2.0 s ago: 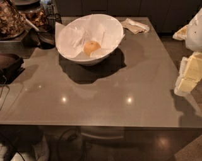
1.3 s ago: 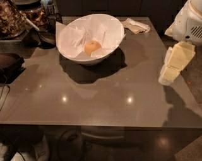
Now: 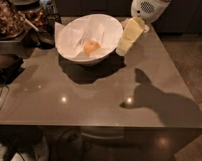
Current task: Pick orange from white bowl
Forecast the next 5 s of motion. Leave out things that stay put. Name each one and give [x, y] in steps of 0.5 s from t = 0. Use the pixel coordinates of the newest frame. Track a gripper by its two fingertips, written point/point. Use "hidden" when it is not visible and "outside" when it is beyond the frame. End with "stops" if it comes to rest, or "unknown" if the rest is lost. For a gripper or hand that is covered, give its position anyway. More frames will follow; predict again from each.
robot gripper: [120, 53]/[134, 14] [115, 50]/[129, 13] [98, 42]/[111, 9] [93, 42]/[105, 10] [88, 41]/[100, 10] [85, 40]/[96, 11] [85, 42]/[94, 14] [85, 45]/[93, 18] [86, 49]/[94, 21] [87, 52]/[95, 24] [89, 55]/[96, 28]

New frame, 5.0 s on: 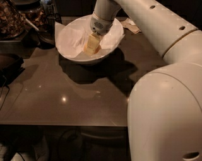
robot gripper: [89, 55]/[96, 28] [88, 54]/[95, 26] [87, 53]/[93, 25] [86, 53]/[93, 25] [86, 54]/[92, 27] [87, 56]/[92, 31] [88, 57]/[93, 38] [89, 58]/[94, 42] [89, 58]/[94, 45] [90, 58]/[94, 45] [88, 56]/[93, 42]

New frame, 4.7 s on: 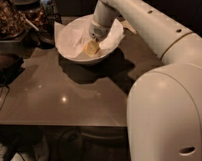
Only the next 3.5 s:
orange: [92, 50] [90, 46] [86, 43] [84, 42] [80, 41] [76, 41] [73, 42] [70, 45]
robot gripper: [90, 58]/[94, 45] [87, 55]/[92, 41] [82, 52]/[88, 37] [80, 51]/[86, 36] [76, 51]/[81, 34] [72, 52]/[76, 33] [70, 54]/[74, 34] [65, 57]/[71, 36]

